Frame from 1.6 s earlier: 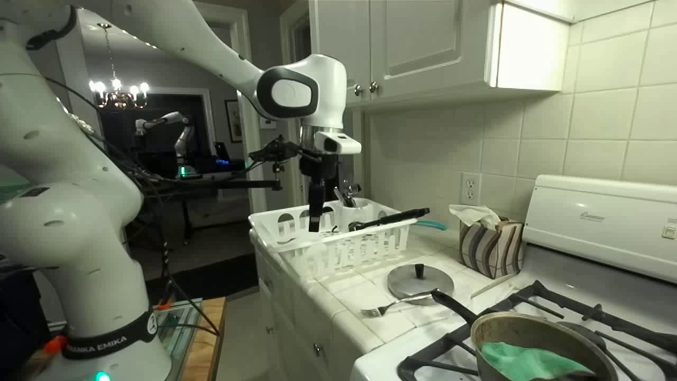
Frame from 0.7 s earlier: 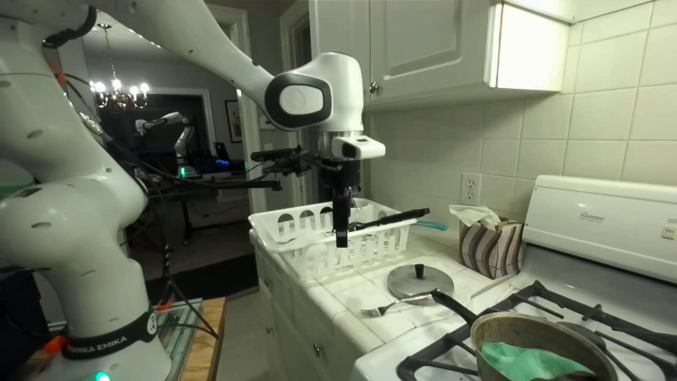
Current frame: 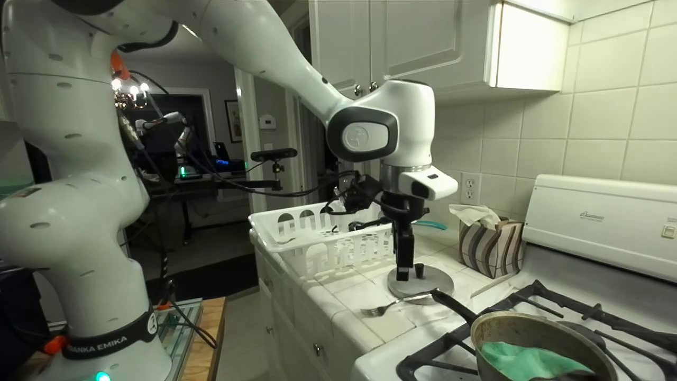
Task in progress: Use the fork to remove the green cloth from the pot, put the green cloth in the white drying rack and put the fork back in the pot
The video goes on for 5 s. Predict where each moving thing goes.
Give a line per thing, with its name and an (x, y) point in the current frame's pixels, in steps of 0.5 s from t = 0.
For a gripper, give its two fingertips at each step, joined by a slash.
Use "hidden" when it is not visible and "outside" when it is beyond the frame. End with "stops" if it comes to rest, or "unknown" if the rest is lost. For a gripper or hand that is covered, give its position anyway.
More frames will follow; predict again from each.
gripper: (401, 279)/(398, 255) (415, 290)/(409, 265) (415, 294)/(410, 271) (408, 286)/(405, 258) (397, 291)/(397, 256) (401, 296)/(399, 259) (407, 302)/(405, 263) (435, 328)/(430, 287) (433, 317)/(427, 281) (428, 309)/(425, 286) (429, 309)/(426, 287)

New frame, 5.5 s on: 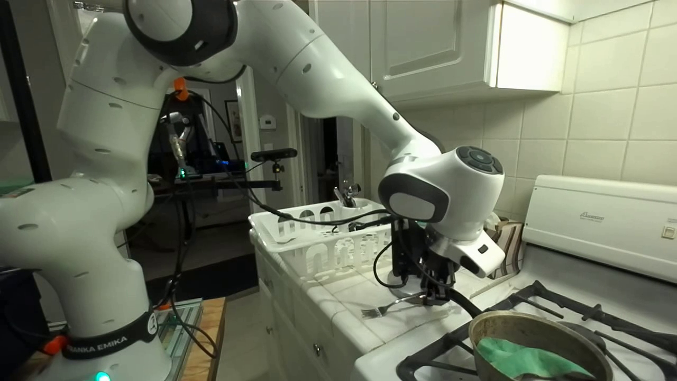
metal fork: (397, 304) (398, 296) (408, 288) (421, 282) (434, 276) (477, 276) (536, 292) (550, 308) (567, 311) (583, 313) (593, 314)
gripper: (427, 305)/(424, 288) (429, 295)/(428, 293) (431, 292)/(431, 289) (433, 267)/(433, 265) (468, 274)/(469, 271) (518, 269)/(520, 265) (595, 277)/(597, 271) (597, 289)/(599, 284) (640, 265)/(641, 260) (655, 270)/(656, 264) (632, 346)/(633, 339)

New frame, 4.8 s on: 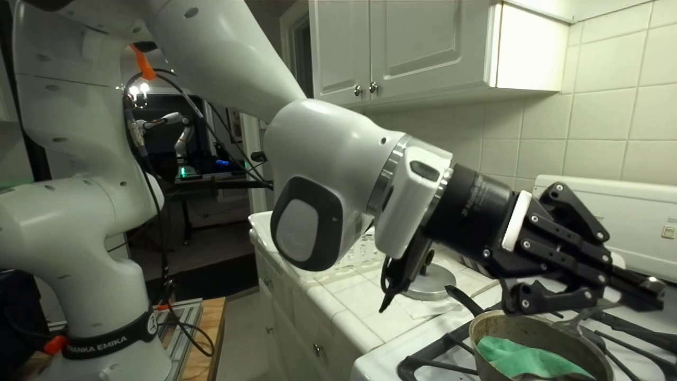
metal fork: (593, 314) hidden hidden hidden (565, 356) (550, 348) (543, 327) (540, 303) (536, 273) (538, 230) (540, 257)
green cloth: (529, 361) (529, 361) (529, 361) (522, 356) (517, 345) (514, 339) (512, 331) (510, 320) (509, 312) (517, 316) (517, 316)
metal pot with black handle: (535, 350) (535, 350) (535, 350) (535, 350) (534, 347) (532, 344) (529, 340) stops
gripper: (650, 301)/(651, 295) outside outside outside (611, 361)/(611, 356) (589, 349)/(589, 344) (583, 327)/(582, 322) (577, 292)/(576, 288) (580, 249)/(578, 245) (576, 199)/(574, 195) (578, 227)/(576, 222)

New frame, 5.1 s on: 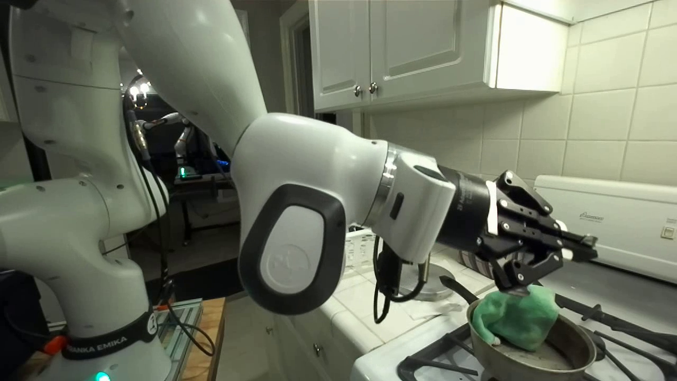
metal fork: (541, 265) (543, 319) (541, 311) (541, 314) (541, 317) (540, 316) (535, 306) (528, 302) hidden hidden hidden
green cloth: (517, 316) (514, 320) (514, 317) (514, 317) (514, 317) (514, 317) (513, 314) (507, 313) hidden (529, 344) hidden
gripper: (584, 255)/(583, 251) (589, 312)/(588, 307) (590, 292)/(589, 288) (601, 315)/(599, 311) (591, 311)/(590, 306) (581, 299)/(580, 295) (572, 294)/(571, 290) (566, 294)/(565, 290) (559, 300)/(558, 296) (552, 332)/(552, 327) (580, 329)/(581, 325)

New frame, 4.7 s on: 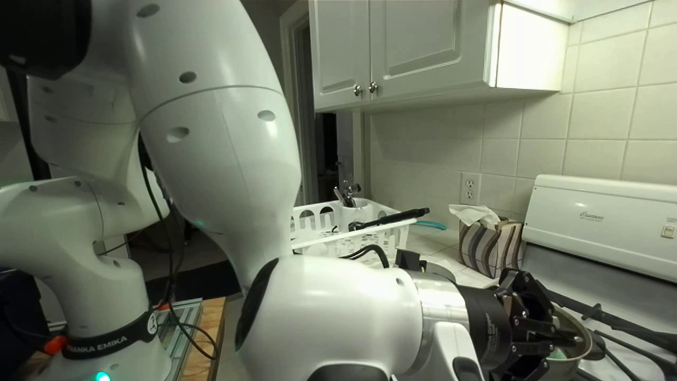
metal fork: hidden hidden hidden hidden hidden (457, 224) (435, 223) (427, 224) (415, 213) (399, 196) (389, 201)
green cloth: (529, 344) hidden hidden (524, 260) (488, 236) (450, 223) (425, 222) (415, 223) (398, 218) (383, 211) (375, 224)
gripper: (560, 338)/(561, 334) (597, 311)/(598, 306) (602, 267)/(602, 262) (564, 217)/(563, 214) (520, 185)/(519, 182) (474, 184)/(473, 182) (453, 183)/(452, 181) (451, 185)/(450, 183) (424, 178)/(423, 177) (412, 163)/(410, 162) (398, 180)/(397, 179)

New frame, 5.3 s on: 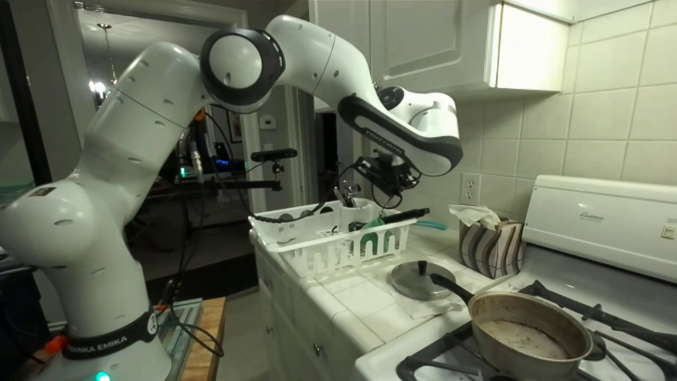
metal fork: (387, 206) (402, 201) (424, 193) (445, 187) (447, 192) (439, 204) (444, 210) (456, 211) (473, 199) (486, 204) (493, 236)
gripper: (400, 190)/(399, 189) (412, 188)/(410, 187) (437, 178)/(436, 177) (466, 165)/(465, 164) (469, 165)/(469, 163) (459, 186)/(459, 184) (437, 184)/(437, 182) (466, 186)/(467, 184) (487, 170)/(488, 168) (510, 183)/(513, 179) (514, 219)/(516, 215)

